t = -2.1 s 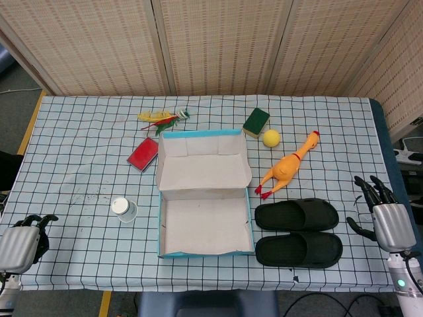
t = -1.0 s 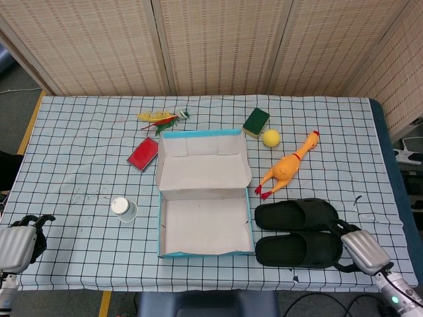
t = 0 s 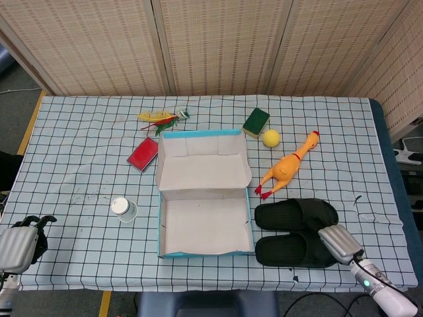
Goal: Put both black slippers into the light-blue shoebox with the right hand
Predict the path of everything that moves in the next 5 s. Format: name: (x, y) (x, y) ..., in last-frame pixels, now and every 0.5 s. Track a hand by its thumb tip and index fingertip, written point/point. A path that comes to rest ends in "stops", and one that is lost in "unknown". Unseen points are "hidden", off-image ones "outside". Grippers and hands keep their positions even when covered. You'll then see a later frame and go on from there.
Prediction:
black slipper: (299, 250) (301, 247) (307, 240) (290, 228) (236, 233) (192, 233) (204, 231) (210, 233) stops
right robot hand: (317, 254)/(307, 225) (321, 251)/(312, 226) (330, 250)/(321, 222) (316, 246)/(308, 211) (262, 237)/(248, 208) (217, 231)/(200, 209) (224, 231)/(209, 210) (230, 232)/(214, 211) (249, 226)/(227, 184) (289, 214)/(277, 174) (310, 228)/(300, 186)

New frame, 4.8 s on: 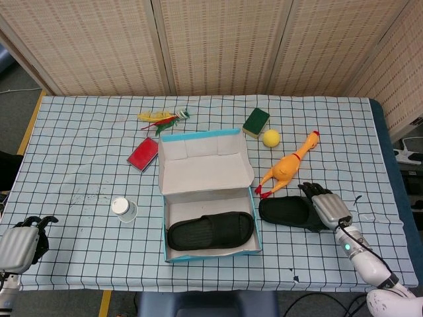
black slipper: (211, 232) (211, 232) (211, 232) (211, 232) (211, 232) (211, 232) (211, 232) (211, 233) (212, 234) (213, 239) (218, 238)
black slipper: (300, 213) (300, 213) (300, 212) (302, 213) (298, 208) (260, 204) (225, 202) (205, 205) (206, 208) (208, 214) (215, 215)
right robot hand: (309, 229)/(299, 186) (311, 227)/(301, 186) (308, 227)/(297, 191) (310, 226)/(300, 195) (309, 222)/(298, 191) (275, 221)/(262, 189) (240, 220)/(225, 189) (217, 223)/(201, 194) (216, 225)/(200, 197) (219, 228)/(202, 202) (227, 229)/(209, 201)

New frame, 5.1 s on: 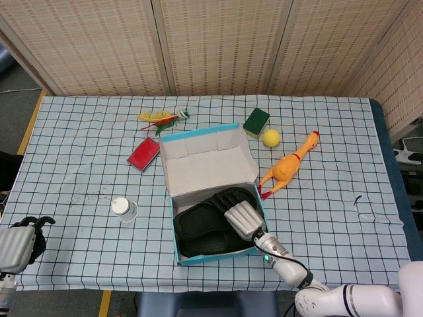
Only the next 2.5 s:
black slipper: (219, 238) (217, 246) (209, 249) (207, 249) (212, 246) (214, 245)
black slipper: (216, 214) (211, 222) (207, 222) (209, 222) (216, 220) (219, 219)
light-blue shoebox: (213, 195) (211, 201) (209, 202) (213, 202) (220, 200) (223, 199)
right robot hand: (229, 228)/(210, 200) (229, 232)/(205, 197) (224, 234)/(206, 207) (224, 234)/(210, 211) (227, 233)/(215, 210) (229, 233)/(217, 210)

